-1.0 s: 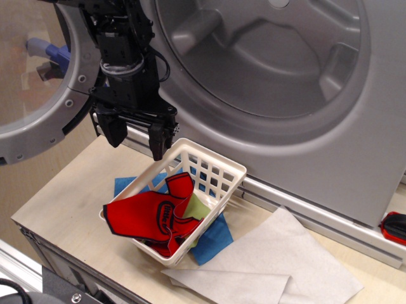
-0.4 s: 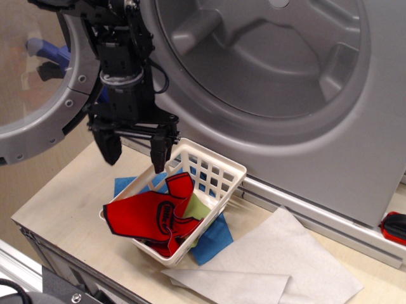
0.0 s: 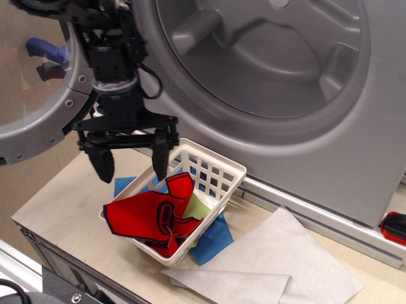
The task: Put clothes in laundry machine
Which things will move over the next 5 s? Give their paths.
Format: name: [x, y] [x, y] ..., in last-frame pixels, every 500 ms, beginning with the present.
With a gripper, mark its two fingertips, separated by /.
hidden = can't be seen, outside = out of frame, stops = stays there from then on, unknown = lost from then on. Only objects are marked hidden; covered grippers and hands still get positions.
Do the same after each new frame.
red garment with black trim: [159, 215] [159, 215] [159, 215] [159, 215] [162, 215] [165, 215] [169, 218] [173, 218] [180, 213] [190, 187] [216, 145]
light green cloth: [184, 219] [184, 219] [184, 219] [184, 219] [184, 219] [184, 219] [184, 219] [186, 216] [187, 215] [203, 186] [236, 134]
small blue cloth: hidden hidden hidden hidden hidden [145, 228] [145, 228] [152, 228] [160, 222] hidden hidden
black robot gripper: [107, 182]/[161, 179] [101, 210]/[156, 197] [103, 233]/[157, 210] [108, 242]/[162, 218] [117, 228]/[167, 201] [129, 226]/[177, 201] [141, 229]/[188, 206] [150, 227]/[190, 210] [158, 219]/[178, 215] [168, 188]/[181, 186] [196, 142]/[206, 139]

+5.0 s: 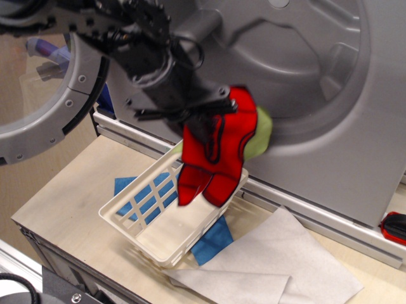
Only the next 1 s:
red garment with black trim: [216, 145] [258, 101] [287, 89]
light green cloth: [236, 134] [275, 91] [294, 77]
black robot gripper: [196, 142]/[206, 139] [240, 100]/[250, 97] [271, 89]/[280, 85]

